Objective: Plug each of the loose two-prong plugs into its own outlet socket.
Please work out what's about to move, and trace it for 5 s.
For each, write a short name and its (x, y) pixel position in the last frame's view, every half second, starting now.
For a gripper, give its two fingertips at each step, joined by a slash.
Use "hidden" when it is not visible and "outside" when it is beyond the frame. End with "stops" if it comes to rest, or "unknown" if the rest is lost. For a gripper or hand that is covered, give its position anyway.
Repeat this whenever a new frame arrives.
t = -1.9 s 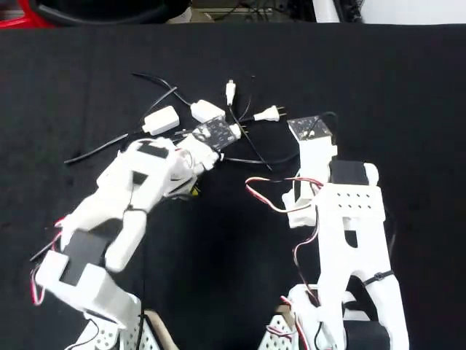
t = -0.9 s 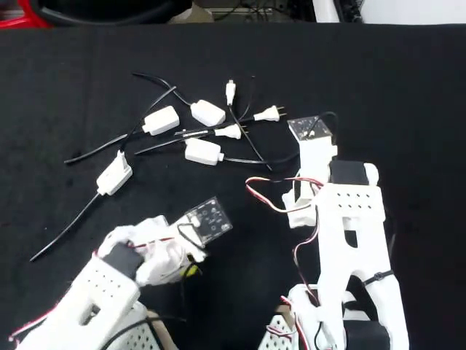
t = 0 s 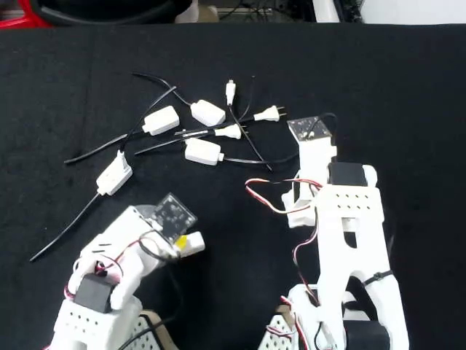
white outlet socket with black cord: (187, 245) (191, 263) (191, 264) hidden (193, 235) (189, 224) stops
left gripper: (185, 238)/(180, 241) (191, 268)/(185, 253) (185, 281)/(181, 259) (188, 273)/(181, 254) (186, 258)/(177, 240) (188, 244)/(175, 226) (190, 251)/(170, 230) (170, 238)/(155, 226) (160, 242)/(153, 237) (155, 251)/(150, 244) (154, 252)/(149, 245)
right gripper: (295, 199)/(304, 199) (295, 199)/(304, 199) (295, 199)/(304, 199) (295, 199)/(304, 199) (295, 199)/(304, 199) (295, 198)/(304, 197) (294, 187)/(304, 182) (283, 147)/(290, 134) (264, 125)/(268, 107) (261, 123)/(264, 111) (260, 112)/(263, 103)

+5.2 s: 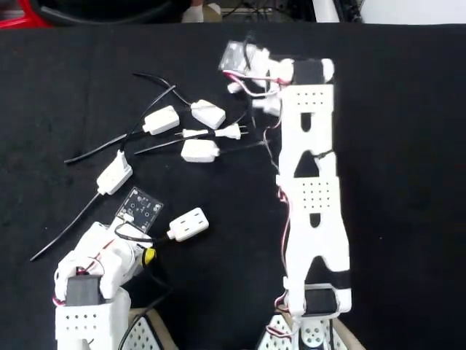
white two-prong plug with black cord: (235, 87) (244, 93) (248, 97) stops
left gripper: (154, 252)/(149, 245) (154, 253)/(149, 246) (154, 253)/(149, 246) (154, 253)/(149, 246) (154, 253)/(149, 246) (154, 253)/(149, 246) (154, 253)/(149, 246) (154, 253)/(149, 246) (154, 253)/(149, 246) (154, 250)/(147, 243) (154, 236)/(141, 228)
right gripper: (260, 107)/(263, 98) (248, 112)/(252, 104) (245, 180)/(250, 172) (244, 223)/(249, 214) (246, 227)/(250, 218) (247, 231)/(251, 222) (250, 228)/(254, 219) (254, 217)/(258, 208) (247, 208)/(252, 199) (239, 199)/(245, 192) (235, 198)/(242, 190)

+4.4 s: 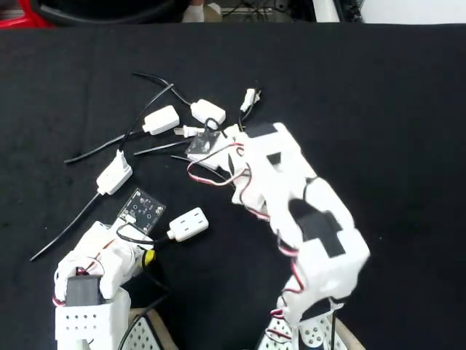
white two-prong plug with black cord: hidden hidden hidden hidden hidden (194, 218) (199, 215) (202, 209) (198, 203) (220, 191) (276, 167)
left gripper: (154, 253)/(149, 246) (154, 238)/(142, 231) (154, 224)/(136, 217) (162, 207)/(135, 199) (198, 184)/(155, 171) (185, 188)/(140, 174) (151, 205)/(116, 197) (130, 218)/(104, 214) (134, 223)/(111, 218) (150, 233)/(131, 225) (178, 252)/(163, 236)
right gripper: (240, 200)/(245, 192) (235, 198)/(242, 190) (231, 196)/(239, 189) (224, 201)/(232, 194) (204, 230)/(211, 223) (189, 224)/(199, 217) (193, 217)/(203, 211) (195, 211)/(206, 206) (192, 206)/(203, 201) (213, 193)/(225, 189) (270, 168)/(281, 166)

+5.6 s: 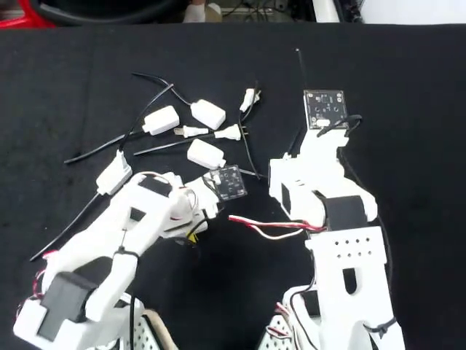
white outlet socket with black cord: (187, 223) (195, 224) (204, 220) (213, 215) (217, 212) (216, 211) (216, 211) (216, 211) (217, 212) stops
white two-prong plug with black cord: (286, 161) (286, 162) (295, 168) (307, 174) (295, 181) (254, 191) (231, 195) (229, 196) (227, 197) (229, 202) (228, 206)
left gripper: (196, 241)/(179, 222) (206, 235)/(191, 218) (217, 229)/(201, 213) (228, 223)/(211, 207) (220, 215)/(191, 197) (167, 207)/(136, 198) (139, 226)/(124, 222) (139, 238)/(133, 235) stops
right gripper: (280, 163)/(292, 160) (280, 164)/(291, 162) (288, 166)/(301, 166) (298, 169)/(314, 170) (286, 177)/(302, 177) (246, 189)/(260, 186) (223, 194)/(236, 189) (221, 195)/(234, 190) (220, 197)/(233, 192) (223, 203)/(235, 197) (222, 209)/(233, 202)

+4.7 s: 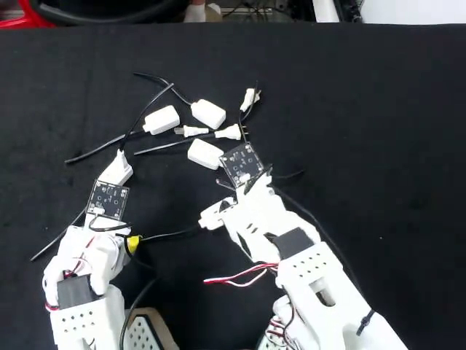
left gripper: (139, 238)/(133, 235) (139, 241)/(133, 237) (139, 241)/(133, 237) (139, 241)/(133, 237) (139, 241)/(133, 237) (139, 241)/(133, 237) (147, 239)/(139, 235) (166, 236)/(153, 228) (200, 245)/(179, 225) (216, 233)/(199, 215) (221, 222)/(207, 206)
right gripper: (224, 206)/(235, 200) (221, 211)/(232, 204) (222, 212)/(233, 206) (223, 214)/(234, 207) (223, 213)/(234, 206) (222, 213)/(234, 206) (231, 213)/(245, 205) (257, 211)/(272, 203) (297, 197)/(313, 194) (309, 194)/(322, 193) (313, 193)/(325, 194)

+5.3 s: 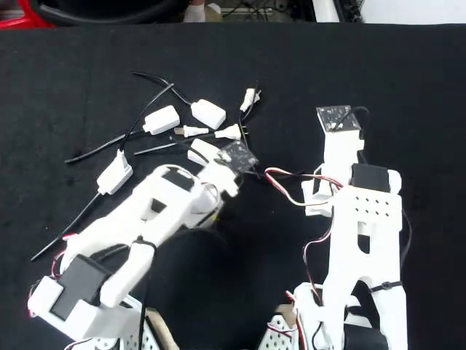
white outlet socket with black cord: (205, 213) (134, 195) (112, 188) (113, 192) hidden (111, 190) hidden hidden hidden (111, 190) (111, 190)
white outlet socket with black cord: (206, 155) (206, 155) (206, 155) (206, 155) (206, 155) (206, 155) (204, 163) hidden hidden hidden (194, 246)
white outlet socket with inserted plug: (114, 175) hidden hidden (102, 168) hidden (102, 168) stops
left gripper: (216, 218)/(202, 203) (146, 196)/(127, 187) (131, 172)/(110, 168) (146, 139)/(121, 142) (199, 131)/(191, 153) (217, 138)/(203, 165) (214, 150)/(196, 171) (207, 181)/(188, 190) (201, 224)/(183, 223) (200, 263)/(180, 251) (201, 282)/(175, 259)
right gripper: (313, 193)/(325, 194) (309, 194)/(320, 194) (303, 192)/(315, 191) (303, 194)/(315, 192) (329, 203)/(340, 204) (347, 214)/(358, 217) (347, 214)/(358, 217) (347, 214)/(358, 217) (347, 214)/(357, 217) (344, 214)/(354, 216) (340, 213)/(350, 215)

